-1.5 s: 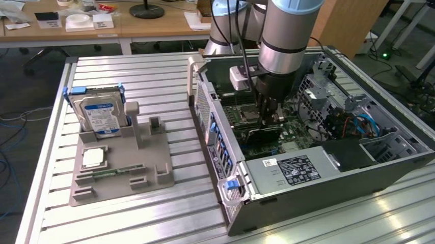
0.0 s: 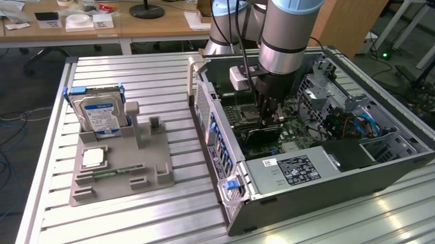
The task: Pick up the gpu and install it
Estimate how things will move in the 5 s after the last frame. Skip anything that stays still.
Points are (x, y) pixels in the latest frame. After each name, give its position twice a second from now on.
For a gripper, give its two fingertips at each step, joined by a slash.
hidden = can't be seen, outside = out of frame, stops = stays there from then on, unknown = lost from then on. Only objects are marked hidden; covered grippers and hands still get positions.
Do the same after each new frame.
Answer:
gripper: (262, 127)/(262, 127) (261, 127)/(261, 127) (257, 128)/(257, 128) (255, 128)/(255, 128) (251, 128)/(251, 128) (250, 129)/(250, 129) (247, 129)/(247, 129) (246, 129)/(246, 129) (244, 129)/(244, 129) stops

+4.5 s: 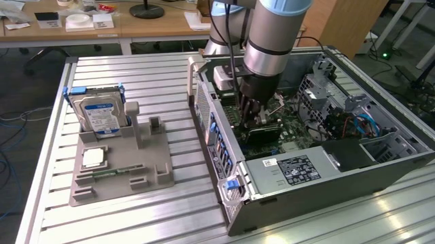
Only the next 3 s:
gripper: (243, 130)/(243, 130) (243, 131)/(243, 132) (243, 132)/(243, 132) (244, 129)/(244, 129) (244, 128)/(244, 128) (248, 128)/(248, 128) (254, 127)/(254, 127)

